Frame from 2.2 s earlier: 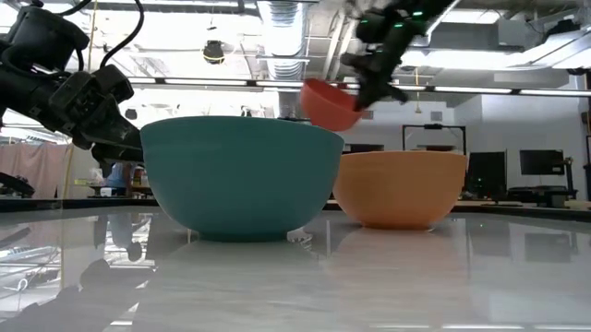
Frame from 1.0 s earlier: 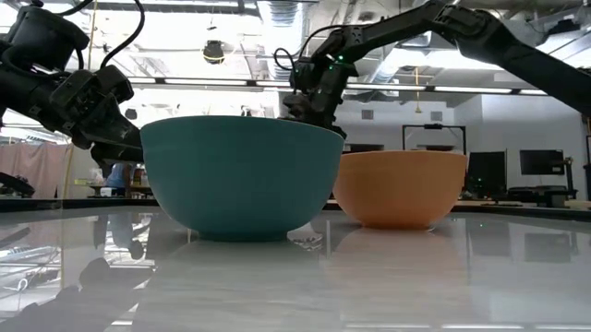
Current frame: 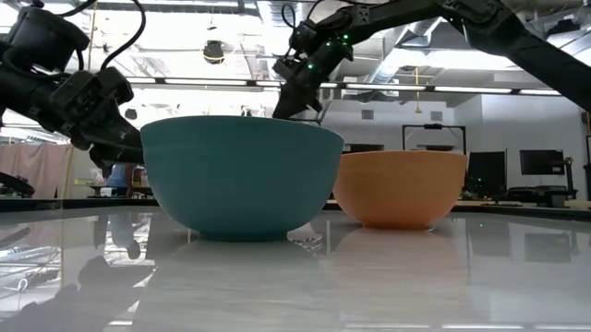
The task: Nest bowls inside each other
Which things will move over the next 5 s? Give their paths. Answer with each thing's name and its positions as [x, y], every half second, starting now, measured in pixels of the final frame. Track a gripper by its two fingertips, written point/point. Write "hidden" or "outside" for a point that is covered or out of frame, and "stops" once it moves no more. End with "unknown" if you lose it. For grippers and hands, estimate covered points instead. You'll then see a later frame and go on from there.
orange bowl: [399, 188] [399, 188] [399, 188] [399, 188] [399, 188] [399, 188] [387, 184] [345, 146] [282, 85] [283, 115] [284, 128]
robot's right gripper: [273, 117]/[276, 119] [279, 147]/[280, 148] [308, 107]/[308, 108] [377, 121]/[378, 122] [396, 162]/[398, 165] [406, 204]/[408, 206] [397, 210]/[397, 210] [336, 146]/[336, 147] [288, 102]/[289, 103] [291, 127]/[292, 127] [292, 141]/[295, 143]

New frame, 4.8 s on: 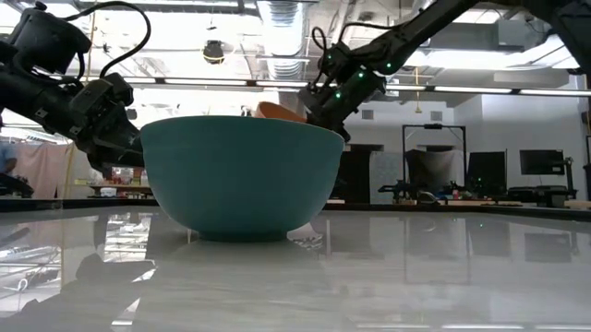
robot's right gripper: [295, 144]/[296, 145] [289, 136]/[297, 141] [279, 107]/[285, 112] [276, 148]/[279, 150] [280, 101]/[282, 103] [378, 82]/[379, 86] [555, 97]/[556, 102] outside outside outside outside

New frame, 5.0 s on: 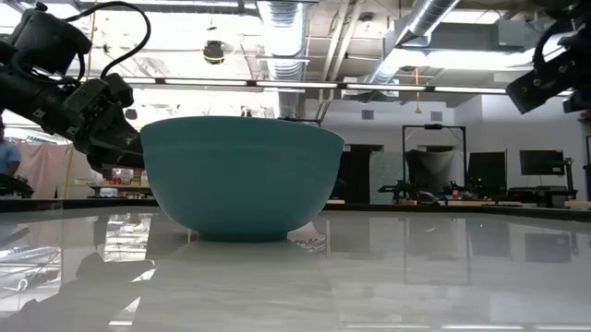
white bowl: hidden [511, 180] [410, 113] [324, 60] [303, 63] [293, 87] [287, 115] hidden hidden [284, 138] [283, 140]
robot's right gripper: outside [500, 160]/[499, 160] [401, 120]/[401, 121] [327, 70]/[327, 70] [314, 68]/[314, 68] [292, 103]/[293, 103] [297, 129]/[297, 129] [294, 127]/[297, 130] [294, 95]/[294, 103] [283, 128]/[283, 133] [289, 99]/[289, 104]

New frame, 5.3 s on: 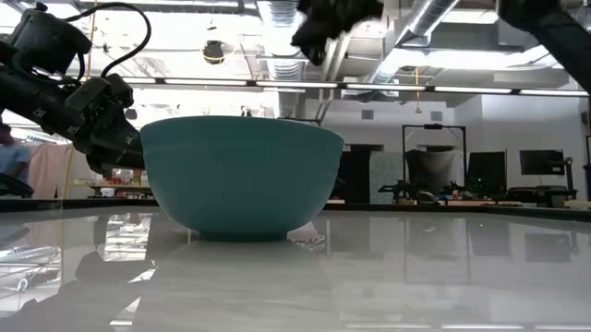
teal bowl: [242, 176] [242, 176] [242, 176] [242, 176] [243, 175] [245, 174] [281, 165] [279, 69] [279, 70] [290, 107] [294, 101]
robot's right gripper: [293, 42]/[291, 49] [319, 69]/[319, 75] [329, 131]/[328, 140] [281, 134]/[286, 142] [269, 161]/[272, 168] [271, 189]/[272, 196] [298, 194]/[298, 195] [283, 97]/[283, 98] [283, 61]/[283, 61] [304, 119]/[304, 119] [310, 120]/[311, 120]

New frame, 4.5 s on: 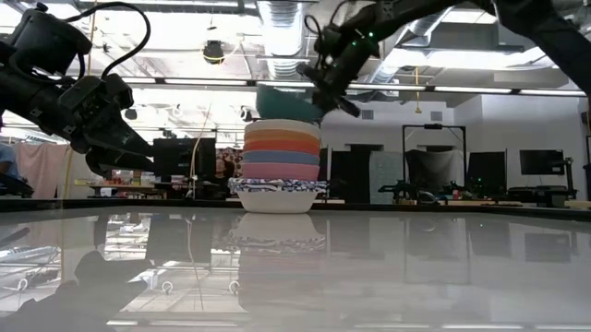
teal bowl: [290, 107] [294, 101] [290, 107] [286, 118] [283, 132] stops
robot's left gripper: [155, 167]/[153, 154] [155, 167]/[153, 154] [155, 167]/[153, 154] [155, 167]/[153, 154] [155, 167]/[153, 154] [156, 165]/[154, 152] [173, 95]/[159, 72] [171, 104]/[157, 80] [180, 46]/[167, 24] [159, 44]/[160, 29] [155, 48]/[144, 26]
robot's right gripper: [304, 119]/[304, 119] [310, 120]/[311, 120] [309, 123]/[310, 124] [297, 116]/[302, 121] [297, 116]/[306, 126] [301, 109]/[311, 119] [297, 66]/[299, 79] [303, 119]/[306, 132] [327, 21]/[322, 40] outside outside

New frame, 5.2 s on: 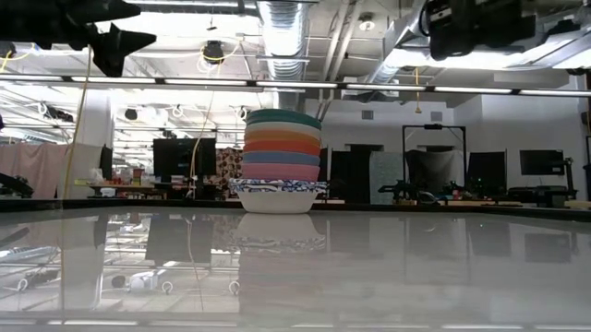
robot's left gripper: [155, 38]/[142, 13] [160, 43]/[147, 22] [169, 75]/[170, 61] [167, 86]/[171, 73] [171, 71]/[165, 53] [171, 45]/[157, 23] [172, 60]/[160, 40] [173, 100]/[165, 79] [172, 114]/[168, 95] [172, 120]/[169, 103] [171, 122]/[168, 106]
robot's right gripper: outside outside/[469, 3] outside outside outside outside outside outside outside/[495, 20] outside/[494, 24] [534, 3]/[493, 29]

